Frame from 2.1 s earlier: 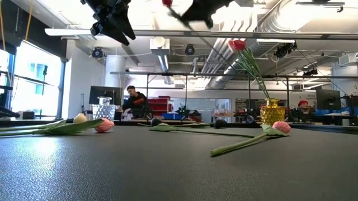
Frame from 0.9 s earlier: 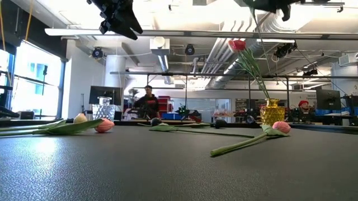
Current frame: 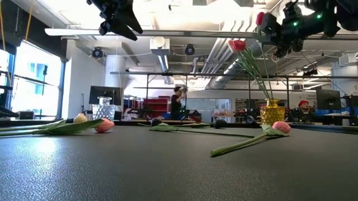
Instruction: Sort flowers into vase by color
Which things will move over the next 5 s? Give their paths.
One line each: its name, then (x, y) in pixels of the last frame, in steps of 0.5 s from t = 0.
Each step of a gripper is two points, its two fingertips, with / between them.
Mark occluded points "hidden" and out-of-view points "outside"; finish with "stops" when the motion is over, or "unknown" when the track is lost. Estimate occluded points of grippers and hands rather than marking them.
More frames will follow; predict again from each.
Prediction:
red flower with thin stem: (264, 55) (263, 61) (263, 76) stops
cream tulip: (49, 124) (49, 124) (49, 124) (49, 124) (49, 124) (49, 124) (65, 114) (105, 83) (149, 57) (184, 39) (201, 24)
left gripper: (136, 40)/(142, 34) (134, 42)/(140, 36) (121, 50)/(129, 44) (99, 77)/(108, 72) (73, 107)/(85, 105) (67, 121)/(75, 121) (88, 116)/(93, 115) (133, 76)/(135, 73) (170, 37)/(172, 34) (196, 13)/(197, 11) (211, 0)/(212, 0)
right gripper: (258, 40)/(260, 37) (256, 49)/(257, 44) (256, 51)/(252, 40) (260, 29)/(257, 17) (254, 23)/(252, 10) (251, 22)/(249, 9) (251, 21)/(249, 6) (250, 12)/(251, 2) (247, 3)/(249, 0) (241, 0)/(245, 0) (229, 0)/(232, 0)

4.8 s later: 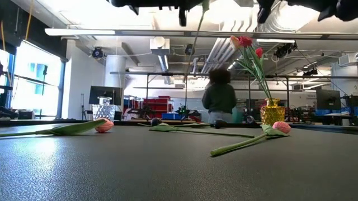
cream tulip: (200, 25) (202, 23) (203, 23) (204, 23) (221, 23) (257, 29) (278, 37) (277, 40) (269, 47) (265, 49) (266, 52)
left gripper: (209, 0)/(210, 0) (213, 0)/(214, 0) (213, 0)/(214, 0) (214, 0)/(214, 0) (215, 0)/(215, 0) (217, 1)/(216, 0) (216, 4)/(215, 0) (215, 6)/(214, 0) (214, 8)/(214, 0) (213, 11)/(215, 1) (212, 13)/(214, 4)
right gripper: (238, 0)/(241, 0) (217, 0)/(219, 0) (210, 0)/(213, 0) (211, 0)/(213, 0) (224, 0)/(225, 0) (254, 0)/(255, 0) (270, 4)/(271, 2) (268, 8)/(269, 6) (259, 14)/(260, 11) (255, 14)/(256, 11) (256, 18)/(258, 15)

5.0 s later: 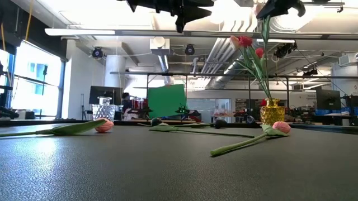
cream tulip: (266, 52) (267, 55) (271, 60) (272, 61) (274, 62) (274, 64) (275, 67) (277, 67) (279, 66) stops
left gripper: (212, 13)/(214, 4) (212, 13)/(214, 4) (212, 13)/(214, 4) (212, 13)/(214, 4) (212, 13)/(214, 4) (210, 19)/(213, 11) (208, 25)/(211, 18) (170, 57)/(174, 51) (131, 88)/(137, 84) (101, 114)/(108, 111) (102, 118)/(108, 116)
right gripper: (256, 18)/(258, 15) (259, 22)/(261, 20) (263, 27)/(265, 26) (265, 28)/(267, 26) (266, 29)/(268, 28) (263, 30)/(274, 31) (260, 31)/(279, 34) (258, 21)/(273, 22) (256, 10)/(267, 10) (255, 2)/(262, 0) (255, 3)/(261, 0)

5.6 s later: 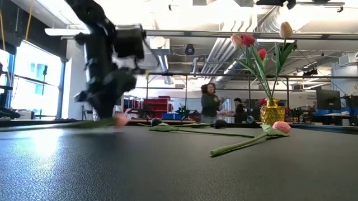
pink tulip: (74, 124) (109, 84) (125, 49) (122, 58) (119, 66) (117, 74) (116, 77) stops
left gripper: (103, 122)/(107, 121) (142, 65)/(146, 64) (138, 24)/(140, 22) (132, 34)/(135, 32) (127, 44)/(130, 42) (119, 49)/(123, 47) (116, 44)/(123, 40) (139, 48)/(145, 43) (171, 73)/(176, 70) (181, 102)/(185, 100) (182, 116)/(186, 115)
right gripper: (256, 4)/(260, 0) (258, 8)/(261, 0) (258, 8)/(261, 0) (258, 8)/(260, 0) (258, 8)/(260, 0) (258, 8)/(260, 0) (257, 7)/(259, 0) (254, 4)/(254, 0) (252, 3)/(248, 0) (252, 3)/(246, 0) (251, 1)/(244, 0)

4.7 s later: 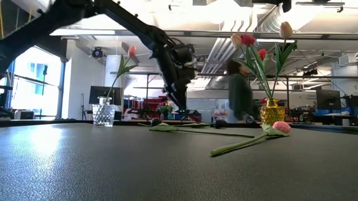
dark purple tulip: (190, 124) (190, 124) (190, 124) (190, 124) (188, 124) (186, 124) (190, 98) (192, 67) (179, 30) (162, 6) (147, 15)
left gripper: (182, 114)/(186, 113) (182, 117)/(186, 116) (177, 122)/(180, 122) (174, 126)/(177, 125) (173, 126)/(176, 126) (172, 125)/(175, 124) (181, 99)/(184, 98) (189, 69)/(191, 68) (187, 31)/(189, 29) (179, 3)/(181, 1) (156, 10)/(158, 8)
right gripper: (252, 2)/(245, 0) (251, 1)/(244, 0) (251, 0)/(244, 0) (251, 0)/(244, 0) (251, 1)/(244, 0) (251, 1)/(244, 0) (252, 4)/(244, 0) (253, 6)/(244, 0) (254, 9)/(244, 0) (255, 11)/(245, 0) (256, 12)/(246, 0)

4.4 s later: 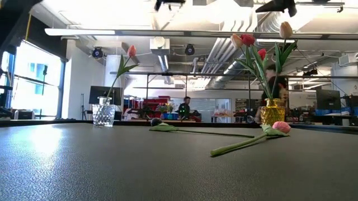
dark purple tulip: (166, 4) (150, 13) (134, 21) (122, 44) (108, 55) (107, 52) (111, 63) (111, 76) (113, 88) stops
left gripper: (183, 2)/(185, 0) (161, 8)/(162, 7) (138, 15)/(139, 13) (123, 44)/(124, 42) (109, 61)/(110, 60) (109, 57)/(110, 55) (112, 67)/(112, 65) (110, 73)/(111, 70) (114, 69)/(118, 64) (124, 58)/(126, 52) (134, 82)/(139, 75)
right gripper: (255, 11)/(245, 0) (256, 12)/(246, 0) (256, 13)/(246, 0) (247, 18)/(237, 3) (245, 19)/(235, 4) (245, 19)/(235, 4) (245, 19)/(235, 4) (245, 19)/(235, 3) (245, 18)/(235, 3) (245, 20)/(235, 4) (243, 14)/(233, 0)

